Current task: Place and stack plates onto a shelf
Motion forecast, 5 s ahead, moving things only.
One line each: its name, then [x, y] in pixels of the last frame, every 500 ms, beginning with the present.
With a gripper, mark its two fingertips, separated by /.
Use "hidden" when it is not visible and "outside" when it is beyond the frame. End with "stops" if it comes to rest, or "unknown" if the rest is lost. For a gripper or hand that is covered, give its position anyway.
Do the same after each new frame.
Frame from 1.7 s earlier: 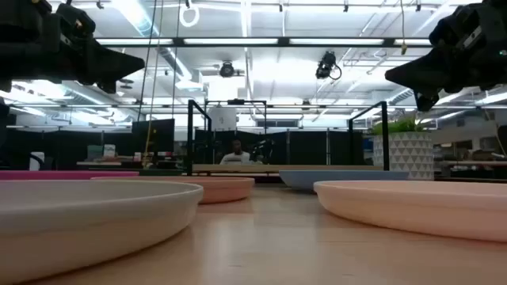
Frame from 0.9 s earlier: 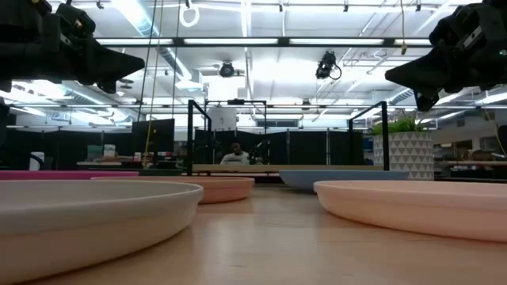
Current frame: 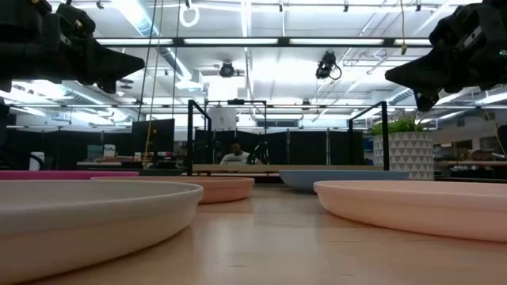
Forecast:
blue plate: [344, 180] [344, 180] [344, 180] [344, 180] [344, 180] [344, 180] [344, 180] [344, 180] [330, 162] [308, 135] [307, 137]
robot's left gripper: [145, 65]/[143, 64] [145, 65]/[143, 64] [144, 57]/[143, 56] [145, 58]/[144, 55] [144, 53]/[142, 50] [142, 51]/[141, 48] [142, 51]/[141, 49] [142, 51]/[141, 49] [142, 52]/[141, 49] [142, 56]/[141, 53] [142, 57]/[141, 54]
robot's right gripper: [385, 76]/[385, 76] [385, 76]/[385, 76] [385, 76]/[385, 76] [383, 57]/[383, 57] [371, 101]/[371, 101] [381, 142]/[373, 142] [395, 169]/[376, 163] [398, 191]/[386, 186] [388, 172]/[387, 171] [343, 115]/[342, 115] [328, 134]/[327, 134]

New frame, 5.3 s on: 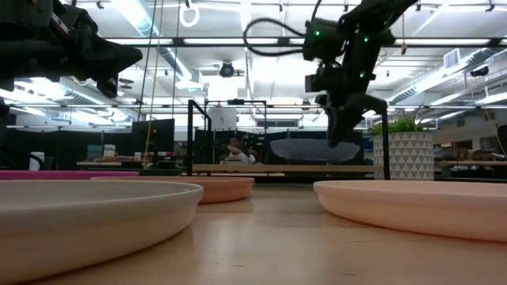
blue plate: [314, 150] [324, 155] stops
robot's left gripper: [142, 57]/[141, 55] [142, 59]/[141, 57] [142, 59]/[141, 57] [145, 57]/[144, 54] [162, 23]/[161, 20] [198, 17]/[197, 14] [221, 41]/[221, 38] [219, 75]/[220, 73] [241, 94]/[248, 83] [234, 139]/[245, 134] [230, 159]/[242, 158]
robot's right gripper: [331, 147]/[330, 147] [335, 152]/[334, 151] [337, 153]/[336, 152] [327, 137]/[324, 135] [322, 127]/[320, 125] [327, 107]/[326, 106] [328, 103]/[327, 101] [343, 112]/[340, 110] [346, 111]/[343, 108] [345, 116]/[343, 112] [344, 116]/[343, 112]

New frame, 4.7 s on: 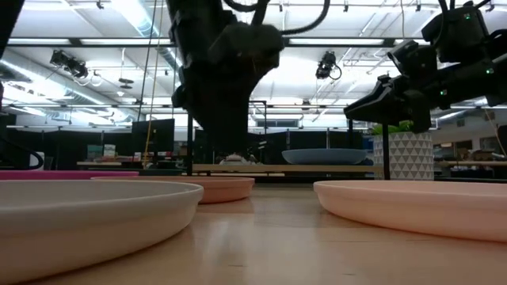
orange plate: [173, 189] [173, 189] [171, 189] [192, 177] [212, 161] [230, 143] [244, 133] [245, 146] [240, 155] [242, 158] [242, 159]
robot's left gripper: [230, 156]/[241, 154] [234, 171]/[247, 171] [226, 188]/[236, 190] [232, 185]/[232, 185] [288, 79]/[289, 79] [274, 99]/[274, 99] [252, 133]/[252, 133] [251, 150]/[252, 150] [247, 156]/[247, 156] [249, 156]/[249, 156] [255, 130]/[258, 131]
robot's right gripper: [345, 115]/[343, 111] [344, 116]/[342, 112] [345, 116]/[342, 112] [345, 117]/[343, 113] [346, 120]/[344, 117] [346, 118]/[344, 115] [351, 126]/[348, 123] stops

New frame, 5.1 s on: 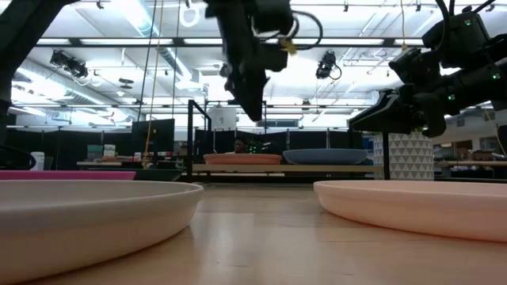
magenta plate: [61, 180] [61, 180] [61, 180] [61, 180] [61, 180] [58, 177] [166, 132] [261, 98] [304, 110] [323, 130] [323, 138]
robot's left gripper: [256, 122]/[260, 121] [193, 138]/[198, 138] [123, 165]/[127, 170] [100, 172]/[102, 177] [85, 176]/[90, 187] [75, 187]/[75, 188] [157, 103]/[157, 103] [253, 85]/[253, 85] [291, 110]/[291, 110] [298, 135]/[297, 135] [299, 134]/[297, 136]
robot's right gripper: [352, 127]/[349, 124] [348, 115]/[345, 112] [346, 108]/[344, 104] [346, 107]/[343, 103] [346, 106]/[344, 103] [346, 107]/[344, 103] [347, 112]/[345, 109] [350, 120]/[349, 117] [363, 123]/[360, 121] [393, 123]/[384, 124] [417, 115]/[406, 119]

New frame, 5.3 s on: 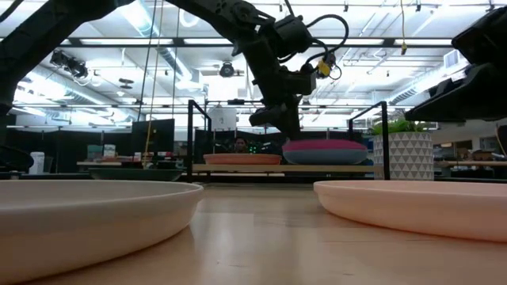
beige plate: [52, 222] [52, 222] [52, 222] [52, 222] [52, 222] [52, 222] [52, 222] [112, 188] [186, 146] [243, 110] [233, 99]
robot's left gripper: [299, 132]/[295, 138] [289, 136]/[288, 141] [232, 148]/[231, 149] [212, 142]/[209, 138] [197, 161]/[187, 167] [181, 165]/[171, 169] [163, 194]/[152, 198] [153, 198]/[152, 198] [211, 109]/[211, 109] [225, 117]/[225, 116] [208, 119]/[208, 118]
robot's right gripper: [413, 115]/[404, 117] [392, 111]/[388, 107] [366, 101]/[364, 96] [350, 106]/[350, 102] [345, 100]/[344, 97] [344, 97]/[342, 94] [345, 101]/[343, 98] [346, 104]/[343, 101] [358, 122]/[351, 117] [342, 113]/[336, 103] [287, 104]/[280, 75]

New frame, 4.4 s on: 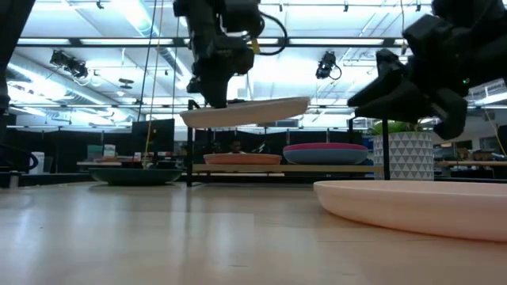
beige plate: [245, 112] [235, 101] [226, 89] [231, 89] [242, 77] [257, 87] [251, 102] [241, 110] [240, 125] [249, 136] [250, 144]
robot's left gripper: [223, 117]/[224, 116] [211, 120]/[211, 120] [209, 114]/[209, 114] [215, 112]/[216, 112] [240, 85]/[242, 78] [273, 31]/[275, 29] [236, 16]/[237, 15] [181, 42]/[182, 43] [158, 44]/[159, 44] [162, 50]/[163, 50] [164, 54]/[164, 54]
robot's right gripper: [352, 113]/[346, 105] [292, 97]/[287, 72] [265, 111]/[258, 86] [258, 98]/[257, 91] [272, 93]/[270, 87] [287, 100]/[286, 93] [280, 112]/[278, 106] [264, 118]/[263, 114] [263, 132]/[260, 128] [268, 139]/[265, 134] [256, 137]/[250, 128]

